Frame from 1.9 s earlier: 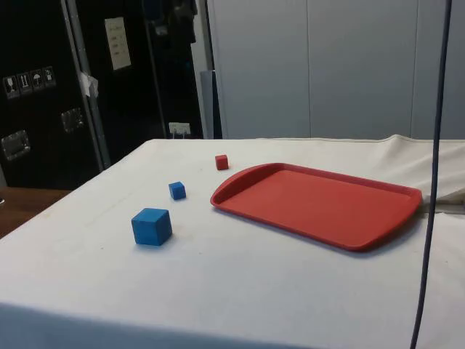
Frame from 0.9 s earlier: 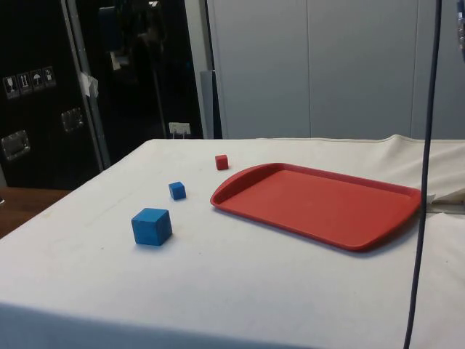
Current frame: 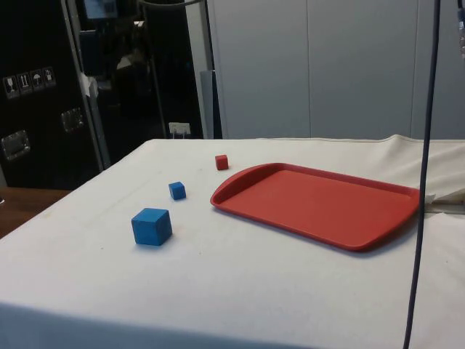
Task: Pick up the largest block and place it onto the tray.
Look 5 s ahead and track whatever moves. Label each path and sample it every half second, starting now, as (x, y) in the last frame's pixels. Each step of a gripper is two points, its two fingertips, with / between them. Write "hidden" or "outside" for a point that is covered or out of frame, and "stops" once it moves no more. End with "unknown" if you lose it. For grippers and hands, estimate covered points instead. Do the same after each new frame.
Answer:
black two-finger gripper: (110, 99)/(142, 81) (123, 128)/(152, 108) (133, 152)/(160, 130) (141, 174)/(166, 150) (141, 186)/(166, 161) (133, 196)/(158, 171) (132, 207)/(157, 182) (133, 219)/(158, 194) (136, 232)/(161, 207) (139, 238)/(164, 212) (145, 237)/(159, 219)

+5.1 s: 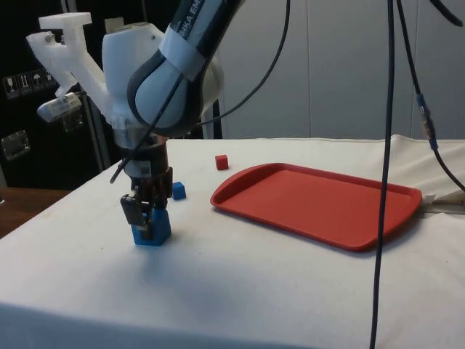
large blue cube: (151, 227) (151, 225) (150, 209) (146, 192) (145, 177) (151, 167) (165, 160) (185, 157) (206, 155) (225, 153) (237, 151)
black two-finger gripper: (147, 237)/(158, 221) (147, 236)/(158, 220) (145, 220)/(156, 204) (142, 203)/(153, 188) (140, 188)/(152, 174) (147, 177)/(158, 163) (162, 170)/(171, 156) (183, 167)/(191, 154) (205, 165)/(211, 152) (225, 162)/(229, 150) (237, 159)/(240, 147)

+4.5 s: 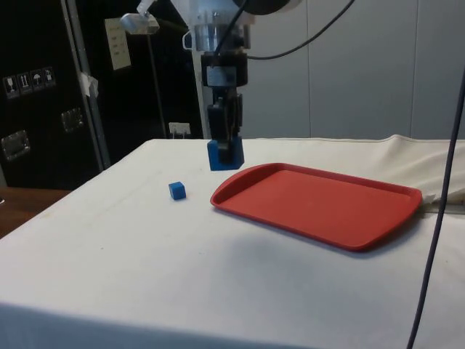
large blue cube: (225, 153) (237, 151) (249, 149) (258, 150) (266, 153) (273, 157) (278, 164) (281, 172) (285, 180) (286, 181) (288, 182)
black two-finger gripper: (225, 162)/(229, 150) (237, 159)/(240, 147) (249, 157)/(251, 145) (259, 158)/(259, 146) (267, 161)/(266, 149) (275, 165)/(273, 153) (280, 172)/(278, 160) (285, 181)/(282, 167) (289, 189)/(286, 175) (290, 188)/(287, 172) (291, 187)/(288, 169)

